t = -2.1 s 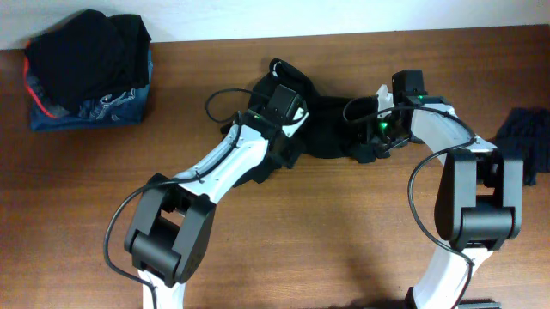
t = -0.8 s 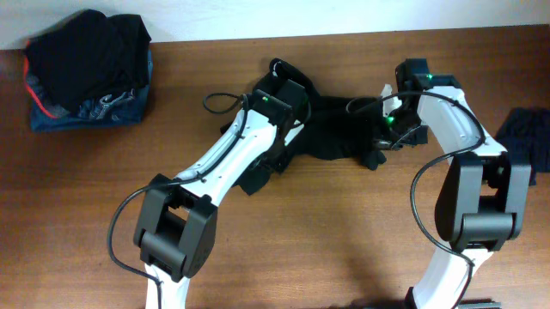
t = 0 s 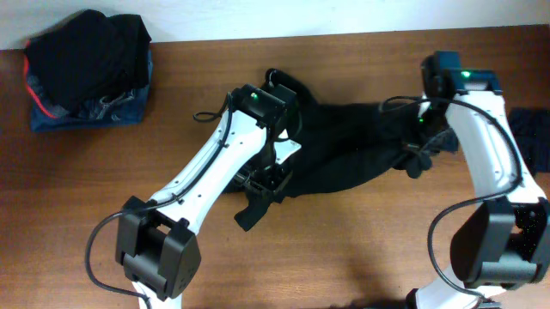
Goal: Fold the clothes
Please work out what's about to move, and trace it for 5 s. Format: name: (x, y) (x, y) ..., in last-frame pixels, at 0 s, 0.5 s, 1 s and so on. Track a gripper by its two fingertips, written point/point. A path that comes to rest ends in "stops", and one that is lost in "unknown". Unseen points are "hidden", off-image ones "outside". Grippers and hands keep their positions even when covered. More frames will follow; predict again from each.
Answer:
black T-shirt: (323, 147) (330, 165) (328, 173) (328, 173) (328, 173) (328, 173) (327, 173) (327, 171) (324, 167) stops
robot's left gripper: (265, 196)/(265, 196) (277, 220)/(278, 220) (264, 184)/(298, 209) (293, 150)/(293, 150) (291, 158)/(291, 158) (278, 133)/(278, 133) (265, 124)/(265, 124) (257, 113)/(257, 113) (239, 100)/(239, 100) (193, 100)/(193, 100) (263, 111)/(263, 111)
robot's right gripper: (419, 152)/(419, 152) (443, 170)/(444, 171) (425, 152)/(461, 162) (413, 126)/(420, 128) (400, 128)/(402, 129) (391, 128)/(393, 128) (391, 120)/(392, 120) (390, 115)/(391, 115) (388, 111)/(393, 112) (374, 101)/(405, 109) (388, 88)/(418, 97)

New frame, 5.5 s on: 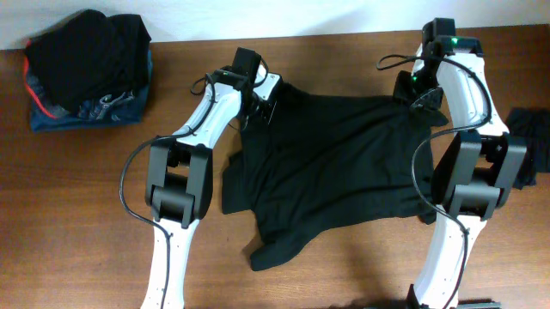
black T-shirt: (327, 163) (313, 154) (295, 142) (274, 128) (273, 128) (272, 128) (272, 128) (276, 127) (280, 126) (287, 125) (294, 123)
robot's left gripper: (272, 118)/(272, 118) (255, 102)/(255, 102) (205, 85)/(205, 85) (186, 89)/(207, 92) (252, 127)/(252, 127) (276, 175)/(276, 175) (276, 180)/(276, 180) (276, 180)/(276, 180) (273, 180)/(273, 180) (272, 180)/(275, 181) (270, 176)/(285, 181)
robot's right gripper: (394, 103)/(412, 108) (391, 107)/(414, 113) (386, 116)/(420, 125) (373, 120)/(407, 126) (373, 126)/(389, 128) (368, 127)/(377, 129) (357, 121)/(364, 122) (359, 132)/(359, 132) (385, 131)/(385, 131) (401, 131)/(404, 131) (410, 136)/(417, 138)

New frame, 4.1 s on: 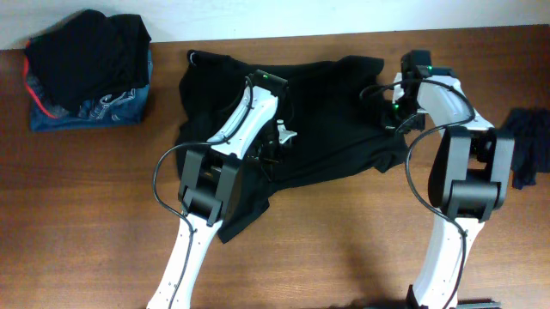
black T-shirt: (281, 126) (288, 125) (296, 123) (301, 122) (299, 121) (297, 120) stops
robot's left gripper: (273, 180)/(273, 180) (274, 180)/(278, 181) (270, 171)/(284, 175) (240, 144)/(253, 146) (215, 134)/(228, 134) (212, 131)/(225, 130) (195, 110)/(208, 111) (197, 112)/(210, 113) (227, 89)/(241, 91) (247, 167)/(258, 169) (244, 186)/(253, 188)
robot's right gripper: (390, 131)/(391, 131) (402, 131)/(407, 132) (411, 137)/(418, 138) (414, 138)/(425, 141) (414, 138)/(426, 141) (414, 137)/(425, 141) (413, 137)/(432, 142) (411, 129)/(441, 139) (406, 128)/(438, 138) (390, 125)/(422, 131) (389, 117)/(421, 123)

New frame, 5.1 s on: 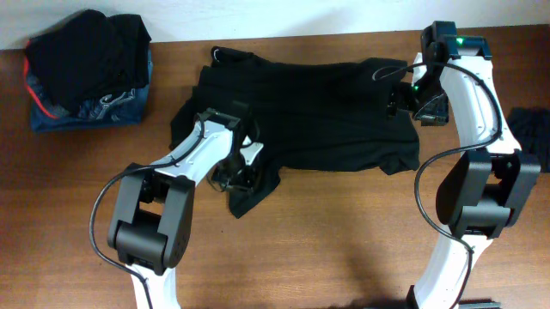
black T-shirt: (294, 118) (290, 124) (286, 137) (281, 141) stops
robot's left gripper: (242, 193)/(251, 195) (239, 219)/(243, 219) (227, 248)/(229, 248) (214, 247)/(216, 247) stops
robot's right gripper: (389, 117)/(421, 123) (389, 117)/(421, 123) (389, 122)/(422, 128) (386, 146)/(417, 153) (402, 175)/(434, 190) (383, 172)/(409, 185) (375, 174)/(398, 186) (391, 176)/(409, 191) (387, 174)/(403, 188) (390, 173)/(407, 187) (386, 176)/(400, 187)

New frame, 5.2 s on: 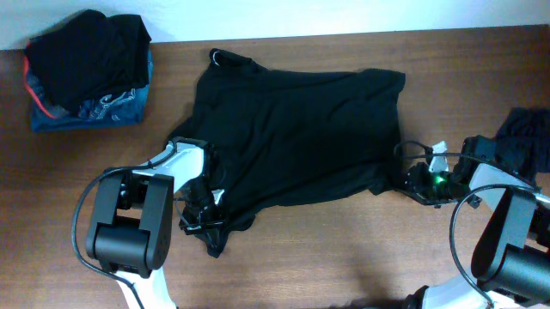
black T-shirt: (281, 141) (284, 142) (291, 147) (295, 150) stops
robot's left gripper: (214, 247)/(216, 247) (214, 247)/(216, 247) (212, 248)/(214, 248) (206, 251)/(209, 251) (198, 231)/(214, 231) (192, 213)/(232, 214) (194, 227)/(232, 228) (205, 230)/(230, 230) (213, 230)/(222, 229) (214, 230)/(221, 229) (221, 232)/(221, 232)
robot's right gripper: (393, 183)/(398, 187) (405, 200)/(405, 200) (438, 202)/(438, 202) (437, 199)/(463, 214) (434, 188)/(466, 207) (425, 187)/(457, 207) (415, 192)/(446, 212) (408, 200)/(438, 219) (399, 210)/(429, 230) (395, 210)/(420, 229) (407, 214)/(408, 214)

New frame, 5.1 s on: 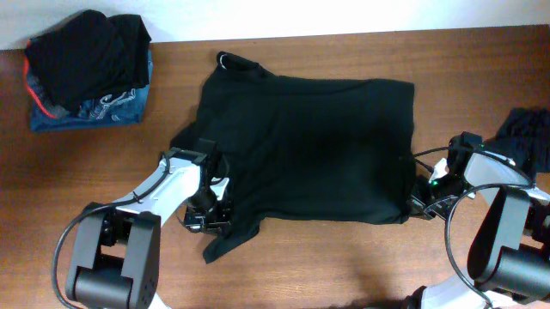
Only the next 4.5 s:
black T-shirt: (297, 151) (297, 149) (298, 139) (299, 130) stops
robot's left gripper: (222, 235)/(222, 235) (229, 220)/(229, 220) (225, 183)/(225, 183) (215, 166)/(215, 166) (214, 158)/(215, 157) (211, 158)/(211, 157) (204, 149)/(214, 148) (192, 158)/(227, 155) (196, 166)/(231, 160) (219, 164)/(223, 164)
robot's right gripper: (407, 213)/(408, 213) (410, 195)/(410, 195) (411, 175)/(411, 175) (412, 161)/(413, 162) (410, 153)/(411, 154) (410, 151)/(414, 153) (412, 145)/(422, 151) (404, 137)/(437, 155) stops

